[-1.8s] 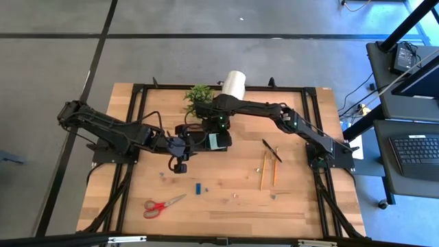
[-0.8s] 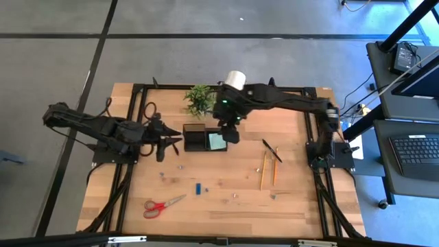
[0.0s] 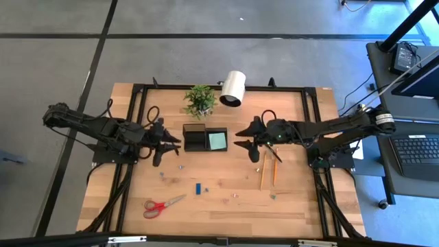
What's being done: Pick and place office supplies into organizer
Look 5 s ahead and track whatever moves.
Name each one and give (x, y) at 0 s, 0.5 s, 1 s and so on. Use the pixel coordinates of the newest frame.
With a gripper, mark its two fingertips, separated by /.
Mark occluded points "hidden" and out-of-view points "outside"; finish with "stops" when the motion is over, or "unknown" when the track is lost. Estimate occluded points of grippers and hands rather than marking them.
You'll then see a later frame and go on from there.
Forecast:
robot's left gripper: (181, 144)/(181, 148) (183, 158)/(181, 165) (176, 149)/(174, 155) (178, 146)/(175, 152) (179, 148)/(175, 153) stops

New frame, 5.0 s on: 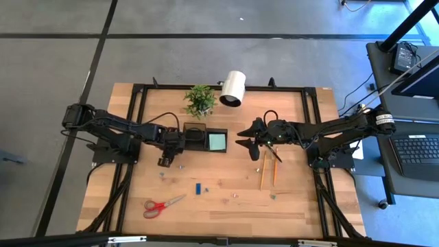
black pen: hidden hidden hidden hidden hidden (193, 118) (201, 118) (202, 120) (198, 124) (198, 126) (199, 128)
robot's left gripper: (176, 149)/(174, 155) (175, 151)/(174, 155) (175, 153)/(174, 154) (179, 154)/(178, 156) (196, 128)/(196, 131) (202, 111)/(202, 114) (211, 111)/(211, 113) (207, 113)/(207, 115) (203, 118)/(203, 119) (203, 121)/(203, 123) (204, 126)/(204, 127)

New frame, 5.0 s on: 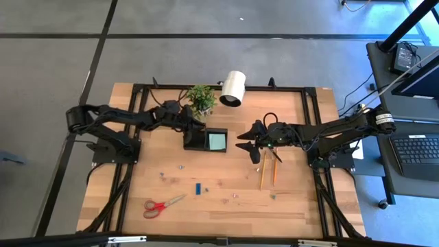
robot's left gripper: (204, 126)/(204, 127) (205, 124)/(205, 128) (203, 122)/(203, 127) (192, 151)/(190, 157) (157, 188)/(157, 193) (140, 215)/(142, 220) (145, 215)/(146, 220) (144, 213)/(146, 220) (143, 212)/(145, 219) (142, 209)/(145, 215) (145, 203)/(148, 210)

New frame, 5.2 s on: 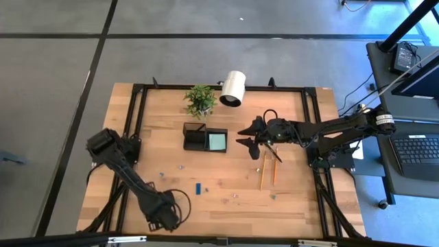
red-handled scissors: (160, 207) (160, 207) (160, 207) (160, 207) (160, 207) (160, 207) (160, 207) (160, 205) (165, 192) (177, 174) (191, 162)
robot's left gripper: (149, 205)/(150, 213) (148, 207)/(150, 215) (150, 208)/(151, 215) (151, 207)/(152, 215) (151, 207)/(152, 215) (151, 208)/(152, 214) (151, 209)/(152, 213) (151, 208)/(151, 212) (151, 197)/(152, 201) (172, 173)/(173, 177) (187, 162)/(188, 165)

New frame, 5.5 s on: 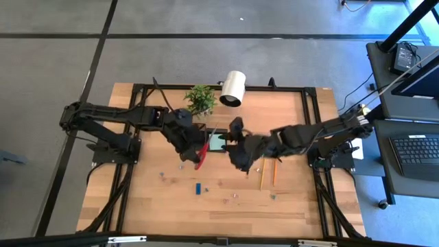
red-handled scissors: (204, 150) (206, 145) (206, 145) (206, 145) (206, 146) (205, 147) (204, 148) (203, 150) (203, 152) (203, 151) (196, 133)
robot's left gripper: (199, 160)/(200, 162) (202, 156)/(203, 157) (202, 156)/(203, 157) (202, 156)/(203, 157) (201, 157)/(202, 158) (201, 158)/(202, 159) (201, 158)/(202, 159) (199, 158)/(201, 160) (198, 161)/(199, 163) (191, 153)/(192, 156) (186, 121)/(186, 129)
robot's right gripper: (222, 146)/(219, 137) (218, 144)/(215, 137) (212, 143)/(210, 136) (210, 147)/(208, 140) (212, 146)/(208, 139) (209, 148)/(204, 142) (208, 146)/(205, 143) (208, 147)/(207, 145) (208, 152)/(207, 150) (207, 155)/(206, 153) (193, 130)/(193, 128)

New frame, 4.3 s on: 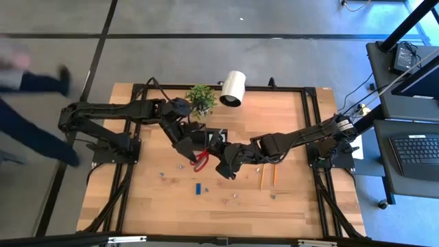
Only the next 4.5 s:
red-handled scissors: (204, 154) (199, 143) (193, 121) (191, 113) (190, 118) (191, 121) (194, 123) (198, 119) (197, 125) (197, 127)
robot's left gripper: (194, 159)/(195, 161) (190, 133)/(190, 138) (180, 113)/(181, 121) (181, 117)/(183, 124) (172, 113)/(175, 118) (179, 109)/(182, 113) (174, 111)/(176, 115) stops
robot's right gripper: (209, 152)/(207, 151) (198, 141)/(198, 138) (195, 117)/(196, 115) (191, 114)/(192, 112) (189, 121)/(190, 119) (188, 126)/(189, 124) (191, 124)/(192, 123) (195, 121)/(196, 119) (196, 127)/(196, 125) (198, 129)/(198, 127)

